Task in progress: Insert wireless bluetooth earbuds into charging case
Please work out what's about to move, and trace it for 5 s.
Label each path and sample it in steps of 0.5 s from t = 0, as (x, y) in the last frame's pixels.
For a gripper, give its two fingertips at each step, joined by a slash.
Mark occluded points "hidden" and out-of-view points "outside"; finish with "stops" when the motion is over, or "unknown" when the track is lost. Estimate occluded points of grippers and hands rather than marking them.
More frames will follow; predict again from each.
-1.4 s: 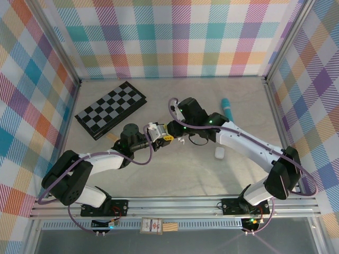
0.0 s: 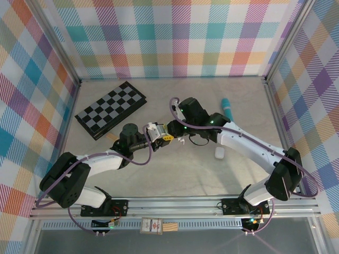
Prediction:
robot's left gripper: (171, 129)/(174, 135) (171, 129)/(174, 135) (171, 127)/(174, 134) (171, 127)/(174, 134) (171, 127)/(174, 133) (171, 127)/(173, 133) (171, 126)/(174, 133) (171, 126)/(174, 133) (171, 125)/(173, 131) (165, 123)/(168, 129) (165, 123)/(168, 129)
robot's right gripper: (170, 127)/(173, 126) (174, 124)/(176, 123) (176, 125)/(178, 124) (177, 125)/(179, 125) (175, 127)/(179, 125) (174, 125)/(178, 124) (175, 125)/(178, 124) (173, 126)/(179, 124) (177, 124)/(184, 122) (193, 133)/(201, 134) (190, 136)/(198, 136)

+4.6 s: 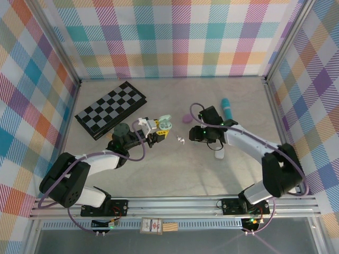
mint green charging case: (165, 123) (165, 124) (164, 123) (164, 124) (163, 124) (160, 123) (146, 117) (137, 112) (138, 113) (145, 115) (158, 119)
mint green earbud: (195, 142) (194, 142) (191, 144) (189, 145) (189, 147) (189, 148) hidden hidden hidden hidden (171, 120)
robot's left gripper: (165, 123)/(168, 129) (165, 123)/(168, 129) (164, 123)/(167, 129) (164, 124)/(167, 130) (163, 124)/(166, 130) (163, 124)/(166, 130) (143, 116)/(147, 121) (138, 113)/(143, 117) (139, 114)/(143, 118) (144, 116)/(149, 121) (160, 120)/(163, 125)
robot's right gripper: (193, 135)/(201, 136) (189, 136)/(198, 137) (184, 140)/(192, 141) (183, 137)/(191, 136) (182, 140)/(189, 138) (185, 145)/(193, 143) (183, 146)/(189, 141) (186, 146)/(189, 142) (187, 145)/(189, 143) (187, 136)/(189, 134) (177, 119)/(179, 119)

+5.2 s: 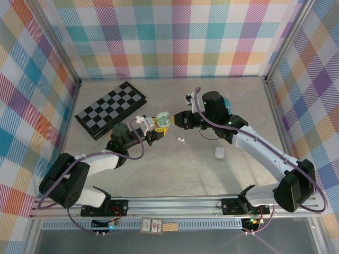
mint green charging case: (163, 120) (171, 122) (172, 121) (173, 121) (173, 120) (174, 121) (174, 123) (175, 123) (174, 121) (173, 119) (178, 119)
mint green earbud: (171, 120) hidden hidden hidden hidden (176, 124) (176, 124) hidden hidden hidden hidden
robot's left gripper: (164, 121)/(167, 127) (173, 122)/(176, 129) (175, 122)/(178, 128) (175, 121)/(178, 127) (175, 121)/(178, 127) (175, 122)/(178, 128) (175, 122)/(178, 128) (175, 121)/(178, 127) (175, 119)/(178, 125) stops
robot's right gripper: (173, 117)/(175, 117) (170, 118)/(172, 118) (170, 118)/(172, 118) (170, 118)/(174, 118) (171, 118)/(176, 117) (176, 112)/(184, 110) (174, 110)/(183, 108) (183, 111)/(191, 112) (176, 115)/(180, 120) (175, 113)/(176, 116) (174, 112)/(175, 116)

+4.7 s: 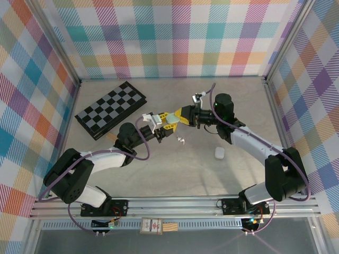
mint green charging case: (173, 119) (180, 120) (187, 121) (195, 124) (198, 123) (200, 123) stops
robot's left gripper: (174, 117)/(177, 123) (174, 117)/(178, 123) (172, 114)/(180, 128) (166, 122)/(176, 140) (166, 124)/(175, 142) (166, 122)/(177, 139) (173, 123)/(181, 142) stops
robot's right gripper: (176, 113)/(176, 115) (172, 113)/(173, 117) (177, 113)/(178, 116) (197, 120)/(200, 122) (197, 116)/(203, 119) (206, 129)/(222, 130) (214, 151)/(231, 153) (214, 154)/(224, 155) (214, 153)/(222, 154) (212, 152)/(223, 154) (214, 149)/(223, 153)

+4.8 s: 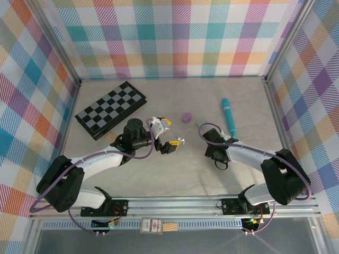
white charging case: hidden hidden hidden (185, 131) (174, 130) (173, 131) (174, 130) (173, 125) (172, 122) (170, 121) (169, 123)
robot's left gripper: (173, 124)/(180, 142) (172, 124)/(180, 143) (168, 121)/(178, 137) (155, 120)/(166, 122) (163, 133)/(169, 131) (169, 134)/(171, 133) (170, 131)/(171, 131) (168, 127)/(168, 128) (168, 123)/(169, 125) (169, 122)/(169, 126) (172, 128)/(172, 133)
robot's right gripper: (213, 151)/(223, 154) (213, 150)/(223, 153) (211, 147)/(218, 148) (186, 135)/(192, 130) (173, 135)/(176, 129) (172, 137)/(175, 130) (173, 138)/(179, 126) (182, 124)/(184, 117) (178, 122)/(178, 119) (177, 121)/(177, 119) (174, 122)/(175, 120)

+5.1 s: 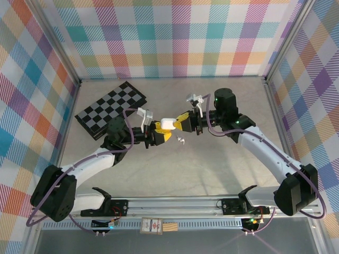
white charging case: (168, 124) (168, 129) (167, 131) (166, 134) (164, 135) stops
white earbud: (183, 141) (183, 141) (183, 141) (183, 141) (183, 141) (183, 141) (183, 141) (181, 142) (180, 144) (181, 145) (185, 150)
robot's left gripper: (171, 129)/(172, 134) (171, 131)/(172, 134) (171, 130)/(172, 133) (169, 136)/(170, 140) (166, 136)/(167, 140) (162, 137)/(164, 141) stops
robot's right gripper: (175, 123)/(175, 121) (175, 128)/(175, 127) (173, 126)/(175, 122) (174, 121)/(180, 113) (186, 116)/(196, 116) (180, 132)/(188, 132) (177, 134)/(184, 135) (178, 139)/(183, 139) (179, 141)/(183, 141) (182, 143)/(184, 142) (186, 148)/(188, 147)

